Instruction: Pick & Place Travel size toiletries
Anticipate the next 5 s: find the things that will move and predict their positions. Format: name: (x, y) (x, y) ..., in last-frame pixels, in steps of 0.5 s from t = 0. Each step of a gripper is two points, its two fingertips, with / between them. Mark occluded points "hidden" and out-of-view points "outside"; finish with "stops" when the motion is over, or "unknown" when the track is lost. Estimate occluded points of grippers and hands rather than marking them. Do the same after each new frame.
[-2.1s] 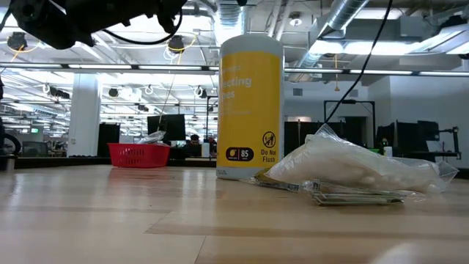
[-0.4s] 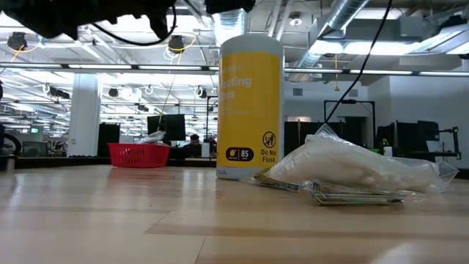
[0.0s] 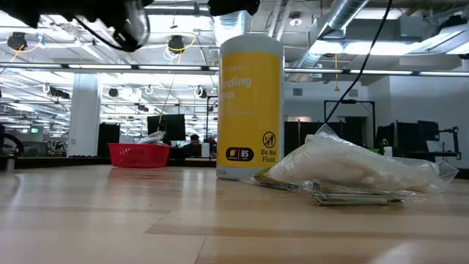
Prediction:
small pale toiletry packet: (134, 19) (31, 50) hidden hidden hidden hidden hidden hidden hidden hidden hidden
robot's left gripper: outside (70, 27)/(63, 19) outside outside outside outside outside outside outside outside (135, 3)/outside
robot's right gripper: (212, 9)/(212, 15) (219, 8)/(220, 15) (226, 14)/(226, 21) (228, 19)/(228, 26) (229, 20)/(229, 26) (230, 21)/(230, 27) (231, 22)/(231, 28) (232, 23)/(232, 29) (232, 23)/(232, 29) (248, 7)/(249, 13) (306, 28)/(303, 34)

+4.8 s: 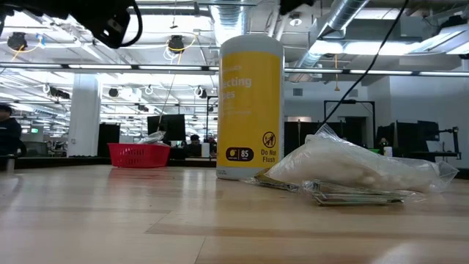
robot's right gripper: (281, 10)/(280, 16) (330, 75)/(326, 75) (328, 111)/(327, 112) (325, 144)/(323, 143) (326, 165)/(323, 161) (325, 172)/(321, 165) (323, 180)/(317, 172) (318, 176)/(311, 168) (309, 170)/(302, 163) (307, 179)/(299, 172) (315, 188)/(313, 186)

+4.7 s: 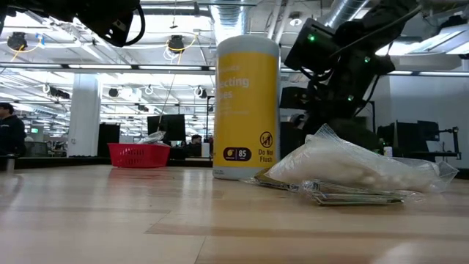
small clear-wrapped toiletry packet: hidden hidden (315, 104) (311, 54) (311, 4) hidden hidden hidden hidden hidden hidden
robot's left gripper: (135, 2)/outside (135, 2)/outside (135, 1)/outside outside outside outside outside outside outside outside outside
robot's right gripper: (309, 187)/(301, 180) (318, 184)/(317, 183) (321, 138)/(320, 137) (311, 52)/(309, 54) outside outside outside stops

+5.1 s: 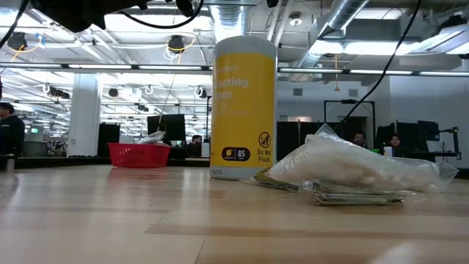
robot's right gripper: outside outside outside outside/(234, 4) outside/(234, 4) outside/(236, 8) (239, 2)/(237, 12) (239, 3)/(238, 13) (239, 3)/(238, 13) (239, 3)/(238, 13) (256, 26)/(253, 34)

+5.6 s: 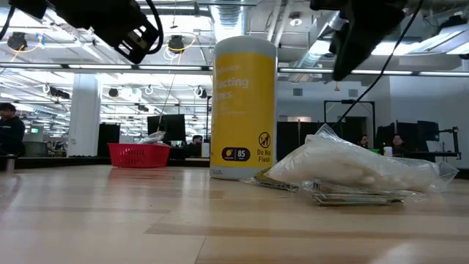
translucent vanity pack bag: (407, 174) (407, 174) (407, 174) (407, 174) (407, 175) (408, 175) (401, 155) (431, 89) (449, 50) hidden hidden
robot's left gripper: (140, 20)/(126, 6) (145, 19)/(132, 5) (146, 16)/(133, 2) (147, 14)/(133, 0) (147, 13)/outside (147, 12)/outside (149, 14)/(136, 1) (161, 23)/(150, 13) (176, 36)/(170, 29) stops
robot's right gripper: (340, 74)/(334, 82) (379, 122)/(377, 125) (391, 153)/(391, 153) (404, 171)/(402, 171) (405, 178)/(404, 179) (402, 178)/(402, 178) (398, 132)/(398, 132) (424, 59)/(424, 59) outside outside outside

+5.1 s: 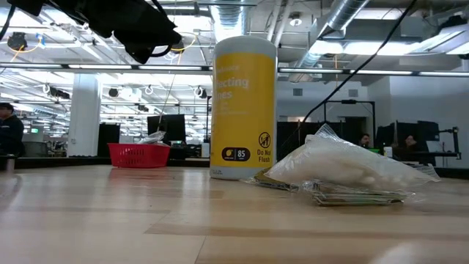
robot's left gripper: (177, 39)/(172, 30) (177, 37)/(172, 29) (177, 37)/(172, 28) (177, 37)/(172, 28) (177, 37)/(172, 28) (172, 48)/(167, 40) (173, 44)/(168, 36) stops

